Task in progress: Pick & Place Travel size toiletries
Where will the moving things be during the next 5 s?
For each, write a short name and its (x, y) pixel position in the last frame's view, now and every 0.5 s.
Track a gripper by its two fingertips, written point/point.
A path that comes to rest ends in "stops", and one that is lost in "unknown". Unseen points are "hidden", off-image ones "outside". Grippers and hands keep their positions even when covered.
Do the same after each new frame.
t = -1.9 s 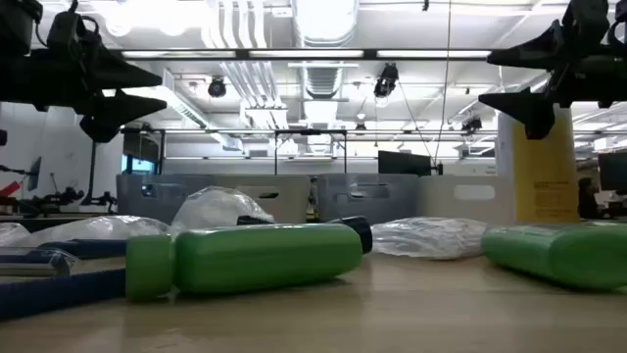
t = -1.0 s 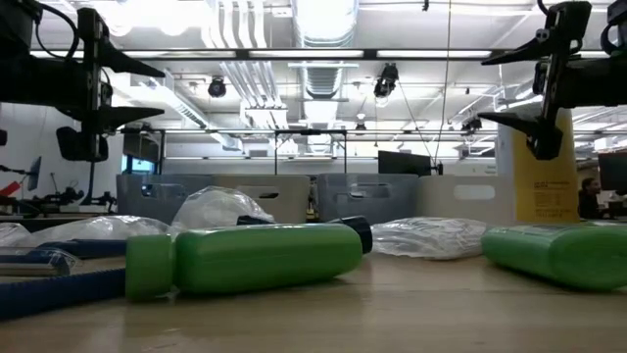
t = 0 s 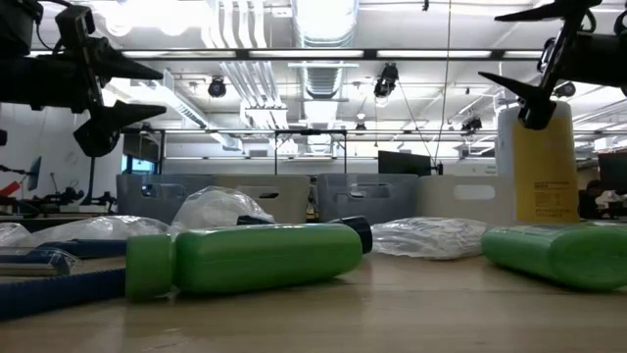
green travel bottle: (605, 237) (605, 237) (605, 237) (605, 237) (605, 237) (605, 237) (605, 237) (605, 237) (599, 187) (537, 78) (556, 90)
robot's right gripper: (491, 24)/(477, 72) (477, 47)/(470, 95) (502, 81)/(527, 132) (578, 130)/outside (576, 185)/outside (594, 238)/outside (622, 275)/outside outside outside (507, 84)/(527, 101) (517, 93)/(535, 108)

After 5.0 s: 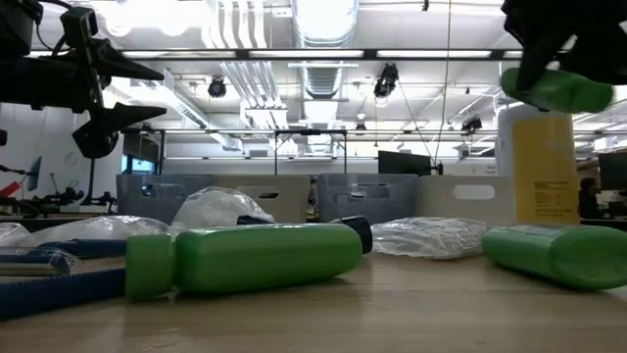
green travel bottle: (556, 90) (426, 109) hidden hidden hidden hidden hidden hidden hidden hidden hidden
green travel bottle: (558, 255) (558, 255) (558, 255) (558, 255) (558, 255) (558, 255) (558, 255) (558, 255) (564, 255) (562, 257) (539, 189)
robot's right gripper: (517, 93)/(535, 108) (410, 109)/(424, 120) (417, 172)/(432, 177) (420, 187)/(443, 192) (408, 135)/(444, 145) (467, 113)/(523, 134) (508, 167)/(615, 190) (469, 241)/(590, 255) (494, 261)/(588, 267) (527, 265)/(604, 267) (510, 187)/(549, 192)

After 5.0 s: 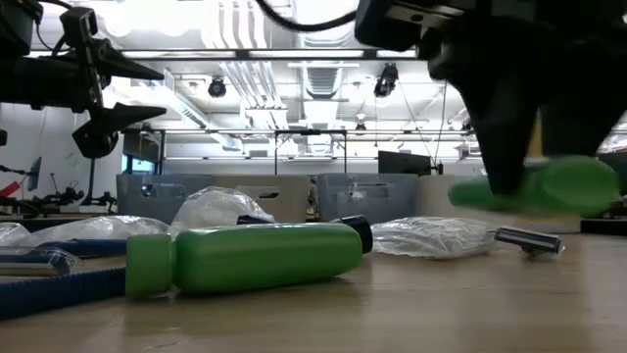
green travel bottle: (539, 189) (449, 76) (438, 142) hidden hidden hidden hidden hidden hidden hidden hidden
robot's right gripper: (510, 187)/(549, 192) (435, 81)/(455, 84) (430, 163)/(447, 163) (433, 187)/(461, 187) (372, 113)/(411, 127) (362, 59)/(413, 92) (362, 53)/(411, 87) (364, 54)/(405, 83) (365, 55)/(402, 81) (367, 56)/(400, 81) (362, 56)/(397, 85)

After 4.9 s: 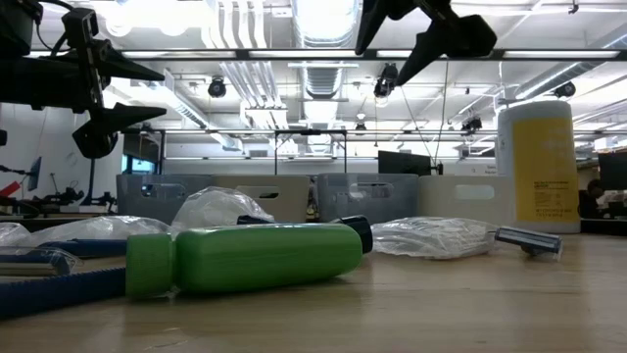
clear bag of white cotton items: (6, 238) (6, 238) (6, 238) (6, 238) (6, 238) (6, 238) (6, 238) (6, 238) (6, 238) (8, 238) (21, 234)
crinkled clear plastic pouch: (221, 218) (221, 218) (221, 218) (221, 218) (221, 218) (221, 218) (221, 218) (221, 218) (221, 218) (223, 218) (234, 219)
robot's left gripper: (161, 119)/(162, 89) (161, 119)/(162, 89) (161, 119)/(162, 89) (160, 121)/(164, 88) (161, 123)/(165, 91) (160, 123)/(164, 92) (143, 88)/(143, 46) (26, 149)/(30, 107) outside outside outside
robot's right gripper: (362, 56)/(397, 84) (359, 53)/(399, 86) (337, 59)/(360, 82) (309, 40)/(343, 75) (279, 4)/(314, 51) outside/(294, 31) outside/(325, 40) (351, 3)/(397, 69) (354, 22)/(400, 81) stops

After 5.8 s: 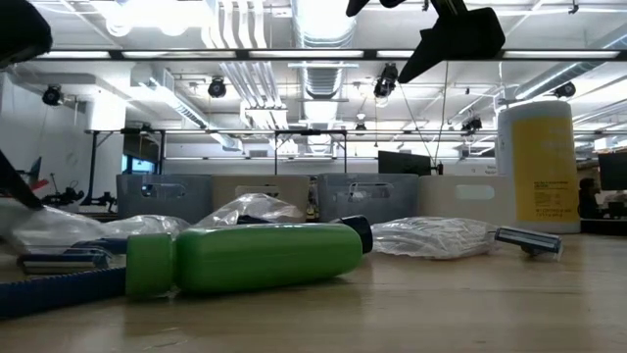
clear bag of white cotton items: (41, 228) (78, 174) (115, 120) (154, 89) (184, 136) (178, 163) (164, 186) (163, 198) stops
robot's left gripper: (20, 215)/outside (44, 35)/(43, 35) (148, 15)/(148, 15) (159, 61)/(159, 61) (187, 108)/(187, 108) (179, 147)/(179, 147) (163, 165)/(170, 163) (185, 131)/(198, 120) (153, 122)/(143, 96) (142, 208)/(121, 204) (144, 233)/(125, 235)
robot's right gripper: (357, 19)/(403, 80) outside/(385, 61) outside/(356, 6) outside/(356, 14) outside/(353, 25) outside/(349, 36) outside/(353, 42) outside/(358, 47) outside/(376, 55) stops

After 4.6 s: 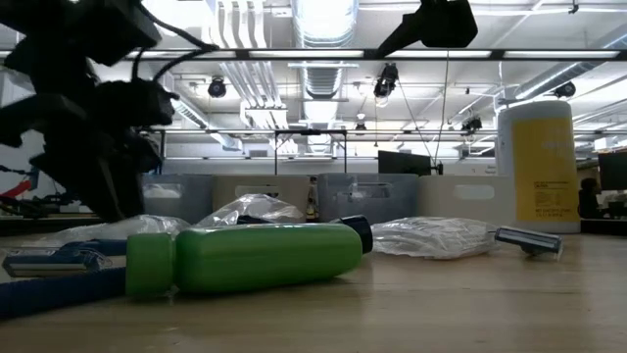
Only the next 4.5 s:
clear bag of white cotton items: (122, 234) (123, 231) (158, 145) (176, 118) (169, 165) (165, 193) stops
crinkled clear plastic pouch: (251, 221) (251, 221) (251, 221) (251, 221) (251, 221) (251, 221) (251, 221) (251, 221) (251, 221) (219, 226)
robot's left gripper: (145, 218)/(124, 217) (141, 230)/(127, 231) (150, 134)/(149, 134) (184, 129)/(186, 128) (185, 178)/(196, 178) (223, 96)/(217, 76) (211, 134)/(188, 124) (258, 164)/(241, 171) (285, 184)/(264, 189) (264, 215)/(243, 220)
robot's right gripper: outside/(377, 56) outside/(380, 58) outside/(379, 55) outside/(359, 46) (326, 7)/(366, 55) (335, 6)/(374, 57) (334, 48)/(375, 99) (324, 58)/(365, 106) (334, 41)/(377, 89) (341, 49)/(386, 94)

